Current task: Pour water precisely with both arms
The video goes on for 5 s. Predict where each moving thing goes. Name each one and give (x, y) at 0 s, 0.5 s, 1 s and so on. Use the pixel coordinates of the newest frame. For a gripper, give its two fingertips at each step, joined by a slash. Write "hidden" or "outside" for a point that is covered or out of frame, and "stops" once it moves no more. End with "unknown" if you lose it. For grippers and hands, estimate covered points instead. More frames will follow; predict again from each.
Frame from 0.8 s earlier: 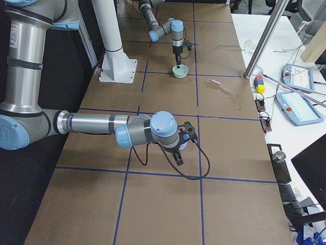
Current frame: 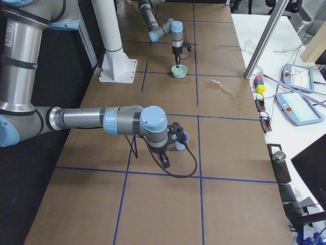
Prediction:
pale green bowl: (179, 71) (179, 66) (179, 60) (180, 54) (181, 48) (181, 42) (181, 36) (181, 31) (180, 30) stops
robot's left gripper: (178, 68)/(178, 69) (179, 66)/(179, 66) (179, 57)/(179, 57) (181, 51)/(181, 51) (183, 44)/(183, 44) (183, 37)/(183, 37) (183, 33)/(183, 33) (183, 29)/(183, 29) (182, 27)/(182, 27) stops

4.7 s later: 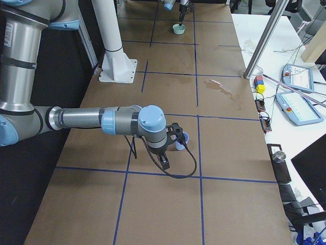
robot's left gripper: (181, 27)/(181, 27) (182, 24)/(181, 26) (191, 10)/(189, 13) outside/(189, 3) outside outside outside outside outside outside outside
robot's right gripper: (157, 149)/(165, 166) (157, 149)/(165, 166) (158, 149)/(165, 166) (158, 149)/(165, 166) (158, 149)/(164, 166) (158, 148)/(164, 165) (160, 145)/(164, 162) (164, 143)/(168, 160) (165, 145)/(169, 161) stops

